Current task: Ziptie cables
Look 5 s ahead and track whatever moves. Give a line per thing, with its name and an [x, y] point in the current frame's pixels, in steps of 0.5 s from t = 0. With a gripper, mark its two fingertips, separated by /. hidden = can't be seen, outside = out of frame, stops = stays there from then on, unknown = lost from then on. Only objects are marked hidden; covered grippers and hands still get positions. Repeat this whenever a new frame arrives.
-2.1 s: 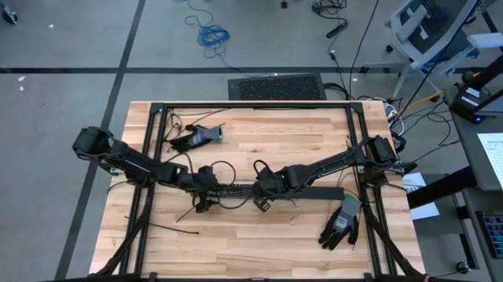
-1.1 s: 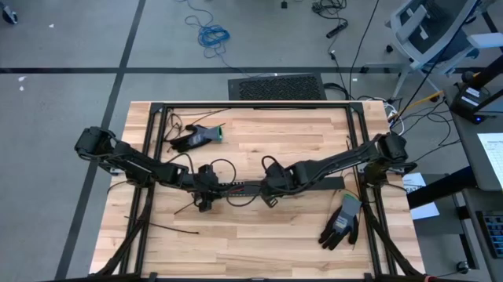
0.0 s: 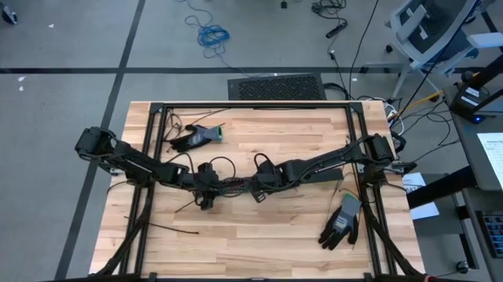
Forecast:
black slotted cable duct: [279, 181] [277, 182] [278, 183] [279, 185] [278, 188] [277, 190] stops
robot's right gripper: [267, 185]/[267, 185] [256, 186]/[256, 186] [242, 193]/[242, 193] [261, 172]/[261, 172] [321, 179]/[321, 179] [353, 192]/[353, 192] [340, 192]/[340, 192] [330, 193]/[330, 193] [314, 195]/[314, 195] [301, 193]/[301, 193] [299, 189]/[299, 189]

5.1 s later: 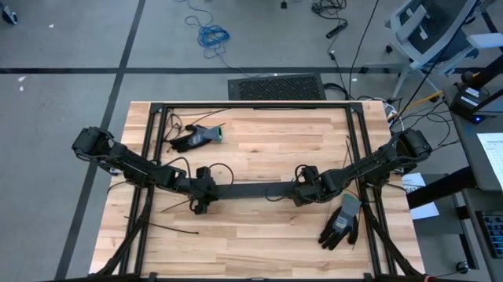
black slotted cable duct: [273, 190] [276, 193] [277, 196] [276, 196] [275, 197] [275, 197] [274, 195] [272, 190] [269, 190] [262, 197] [256, 197]
looped black zip tie: [193, 199] [195, 200] [196, 200] [195, 200] [195, 201] [194, 201] [196, 202] [198, 204] [199, 208] [198, 216] [195, 217]
robot's left gripper: [217, 190]/[217, 201] [220, 190]/[219, 202] [221, 192]/[219, 203] [218, 192]/[216, 204] [220, 192]/[218, 204] [220, 192]/[218, 204] [220, 192]/[219, 204] [223, 191]/[223, 203] [226, 196]/[226, 208] [235, 194]/[235, 208] [204, 203]/[208, 217]
robot's right gripper: [299, 189]/[299, 189] [309, 184]/[309, 184] [321, 194]/[321, 194] [300, 194]/[300, 194] [322, 193]/[322, 193] [331, 193]/[331, 193] [298, 192]/[298, 192] [298, 191]/[298, 191] [298, 192]/[298, 192] [298, 192]/[298, 192] [297, 182]/[297, 182]

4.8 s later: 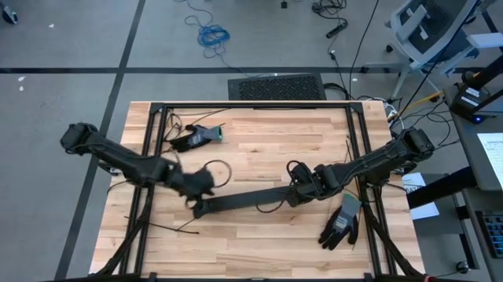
black slotted cable duct: [256, 197] [256, 197] [256, 196] [256, 196] [257, 196] [257, 196] [259, 195] [261, 195] [264, 193] [267, 194] [269, 197]
looped black zip tie: [195, 218] [195, 215] [195, 213] [195, 213] [196, 214] [197, 214] [200, 216] [205, 216] [209, 217] stops
robot's left gripper: [216, 196]/[218, 210] [203, 202]/[208, 217] [205, 193]/[209, 210] [203, 189]/[206, 205] [204, 192]/[207, 208] [205, 193]/[208, 209] [211, 194]/[214, 209] [218, 193]/[221, 208] [226, 196]/[229, 211] [226, 196]/[229, 207] [219, 203]/[220, 215]
robot's right gripper: [297, 185]/[297, 185] [297, 180]/[297, 180] [297, 181]/[297, 181] [297, 181]/[297, 181] [297, 181]/[297, 181] [297, 181]/[297, 181] [297, 181]/[297, 181] [297, 182]/[297, 182] [293, 182]/[293, 182] [288, 182]/[288, 182] [322, 177]/[322, 177]

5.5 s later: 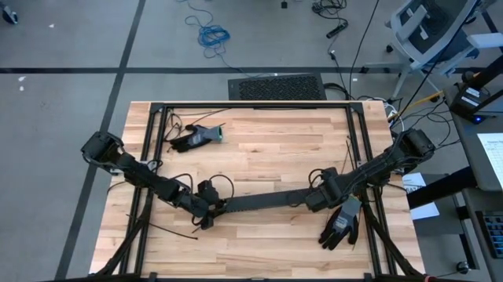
black slotted cable duct: [272, 200] [270, 201] [270, 201] [269, 201] [269, 201] [268, 201] [268, 201] [267, 201] [263, 203] stops
looped black zip tie: [210, 218] [219, 217] [221, 221] [220, 221] [219, 221] [217, 221] [217, 223] [218, 225] [206, 226] stops
robot's left gripper: [219, 204]/[220, 216] [218, 204]/[219, 216] [218, 204]/[219, 216] [218, 204]/[219, 216] [218, 204]/[219, 216] [218, 205]/[219, 217] [218, 205]/[219, 217] [220, 206]/[222, 219] [214, 206]/[216, 221] [201, 200]/[205, 215] [205, 175]/[212, 189]
robot's right gripper: [334, 191]/[334, 191] [321, 194]/[321, 194] [319, 195]/[319, 195] [314, 191]/[314, 191] [313, 190]/[313, 190] [331, 186]/[331, 186] [283, 193]/[283, 193] [290, 194]/[290, 194] [290, 193]/[290, 193] [291, 186]/[291, 186] [278, 172]/[278, 172]

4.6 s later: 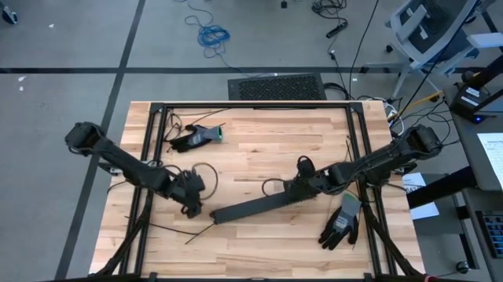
black slotted cable duct: [262, 204] [262, 204] [262, 204] [262, 203] [265, 186] [265, 182] [265, 182] [265, 184] stops
looped black zip tie: [204, 229] [204, 229] [204, 229] [203, 225] [203, 189] [204, 180] [204, 180] [203, 184] [202, 190] stops
robot's left gripper: [199, 192]/[204, 207] [207, 174]/[213, 189] [205, 165]/[213, 180] [205, 165]/[212, 180] [203, 165]/[211, 181] [201, 163]/[208, 179] [201, 162]/[208, 178] [201, 162]/[208, 178] [201, 162]/[208, 178] [201, 162]/[208, 178] [197, 171]/[201, 188]
robot's right gripper: [291, 183]/[291, 183] [278, 186]/[278, 186] [278, 217]/[278, 217] [252, 217]/[252, 217] [252, 199]/[252, 199] [277, 176]/[277, 176] [248, 157]/[248, 157] [234, 173]/[234, 173] [234, 174]/[234, 174] [234, 176]/[234, 176] [233, 172]/[233, 172]

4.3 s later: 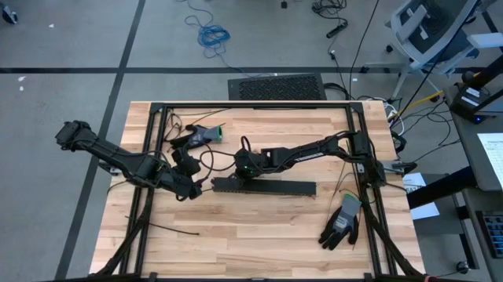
looped black zip tie: [202, 190] [202, 191] [201, 193] [202, 196] [203, 201] stops
robot's left gripper: [201, 162]/[208, 178] [201, 163]/[208, 179] [200, 178]/[202, 194] [208, 179]/[208, 195] [211, 186]/[209, 201] [213, 183]/[213, 199] [216, 188]/[216, 204] [214, 192]/[214, 208] [213, 192]/[215, 208] [215, 191]/[217, 207] [218, 193]/[219, 208]
robot's right gripper: [234, 174]/[234, 174] [233, 177]/[233, 177] [242, 158]/[242, 158] [249, 155]/[249, 155] [254, 157]/[254, 157] stops

